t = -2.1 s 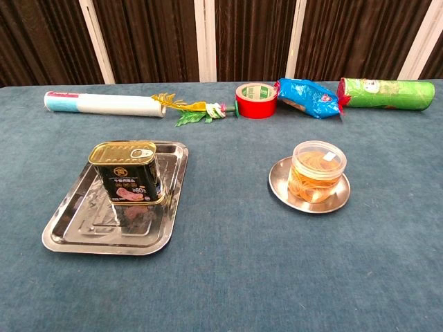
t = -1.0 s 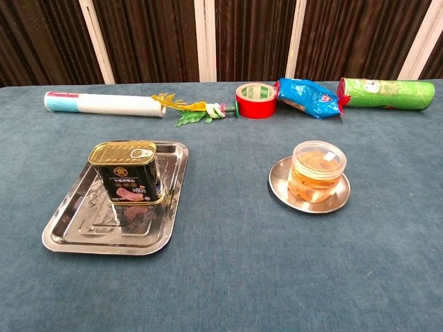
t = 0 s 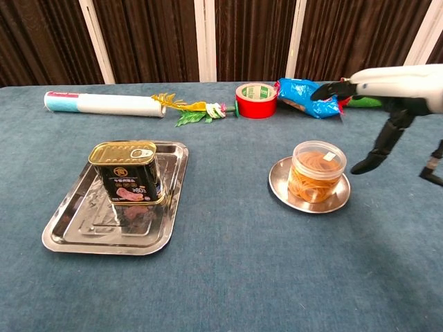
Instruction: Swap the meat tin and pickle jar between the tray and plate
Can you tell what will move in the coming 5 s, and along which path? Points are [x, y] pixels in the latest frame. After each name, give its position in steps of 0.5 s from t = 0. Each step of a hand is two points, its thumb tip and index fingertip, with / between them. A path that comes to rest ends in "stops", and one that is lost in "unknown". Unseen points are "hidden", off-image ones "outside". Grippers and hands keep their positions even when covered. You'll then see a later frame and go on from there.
clear plastic jar with orange contents: [316, 172] [316, 172] [316, 172] [315, 173] [300, 146] [251, 131] [237, 142] [231, 157] stops
right robot hand: [352, 172]/[311, 98] [325, 181]/[289, 116] [325, 184]/[293, 135] [324, 187]/[302, 145] [311, 160]/[290, 114] [257, 145]/[239, 102] [241, 155]/[226, 115] [241, 164]/[212, 102] [352, 131]/[324, 57] outside outside

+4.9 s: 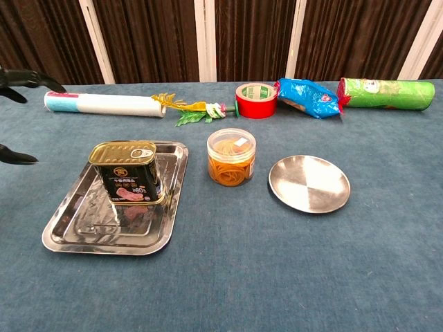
black meat tin with gold lid: [128, 173] [128, 173] [128, 173] [128, 174] [141, 149] [209, 149] [237, 186] [230, 207] stops
left robot hand: [37, 161]/[65, 91] [82, 171]/[103, 109] [111, 179]/[130, 133] [121, 177]/[134, 146] [131, 153]/[144, 118] [199, 151]/[213, 113] [228, 189]/[245, 153] [213, 212]/[239, 171] [211, 190]/[237, 144] [227, 146]/[246, 94] [240, 159]/[257, 109]

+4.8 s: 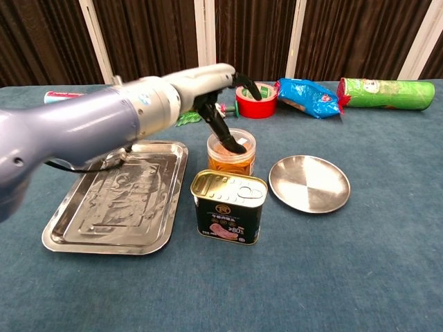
clear plastic jar with orange contents: [231, 157] [231, 157] [226, 154] [208, 124] [123, 138] [105, 169] [105, 176] stops
left robot hand: [245, 151]/[260, 99] [233, 172]/[252, 125] [235, 166]/[247, 131] [218, 132]/[228, 97] [128, 144]/[143, 109] [104, 186]/[129, 139] [71, 169]/[97, 103] outside outside outside outside
right robot hand: outside outside outside outside outside outside outside outside [269, 223]/[228, 127] [240, 213]/[216, 127] [241, 227]/[221, 154]

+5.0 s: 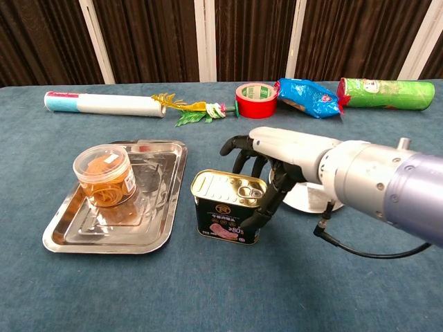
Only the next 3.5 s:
black meat tin with gold lid: [229, 206] [233, 193] [247, 171] [285, 150] [305, 157] [317, 166] stops
right robot hand: [241, 227]/[221, 154] [240, 207]/[234, 152] [249, 179]/[254, 138] [288, 156]/[292, 119] [308, 162]/[311, 127] [332, 181]/[318, 119] [409, 146]/[405, 57] outside

